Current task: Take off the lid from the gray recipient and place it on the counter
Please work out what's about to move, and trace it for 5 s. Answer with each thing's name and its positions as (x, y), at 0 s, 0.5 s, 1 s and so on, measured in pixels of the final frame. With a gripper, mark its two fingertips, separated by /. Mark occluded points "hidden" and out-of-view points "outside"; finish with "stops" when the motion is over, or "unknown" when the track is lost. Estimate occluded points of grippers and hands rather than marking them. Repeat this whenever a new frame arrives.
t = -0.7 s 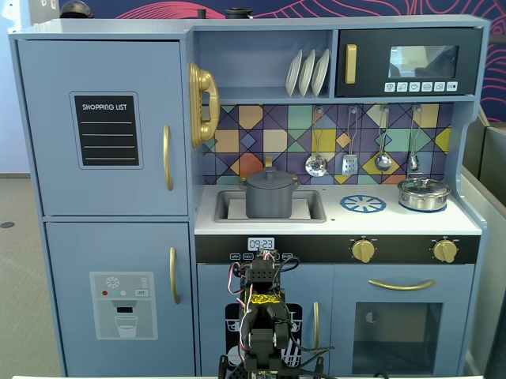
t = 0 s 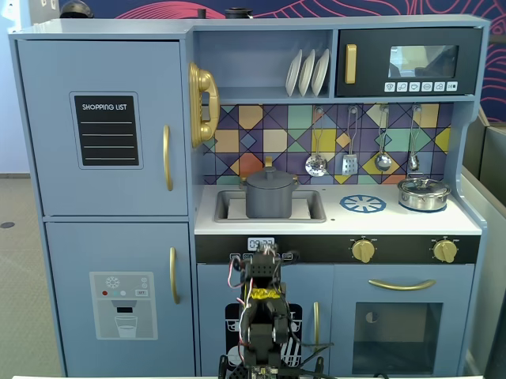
gray pot lid: (270, 178) (270, 178) (270, 178) (270, 178) (270, 178) (270, 178) (270, 178) (271, 176) (291, 169) (332, 172) (353, 189)
black robot gripper: (269, 261)/(263, 261) (267, 194)/(258, 194) (271, 178)/(259, 178) (277, 176)/(262, 175) (281, 174)/(265, 173) (278, 173)/(264, 173) (274, 172)/(265, 172) (275, 170)/(266, 170) (295, 163)/(286, 162) (334, 168)/(327, 166) (356, 185)/(349, 183)

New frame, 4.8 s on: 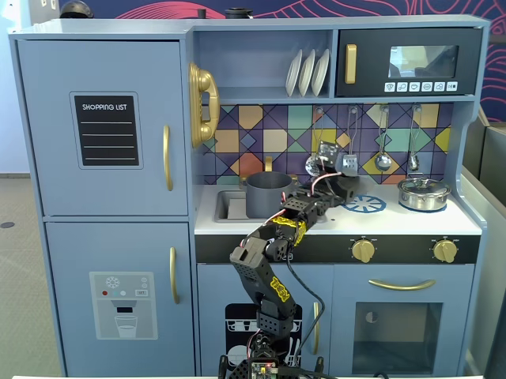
gray pot lid: (353, 185) (354, 195) (355, 205) (356, 216) stops
black robot gripper: (356, 181)/(348, 179) (357, 191)/(349, 189) (359, 200)/(351, 198) (361, 210)/(353, 208) (357, 204)/(347, 202) (353, 197)/(342, 195) (334, 209)/(324, 207) (292, 247)/(284, 246) (267, 269)/(261, 269) stops

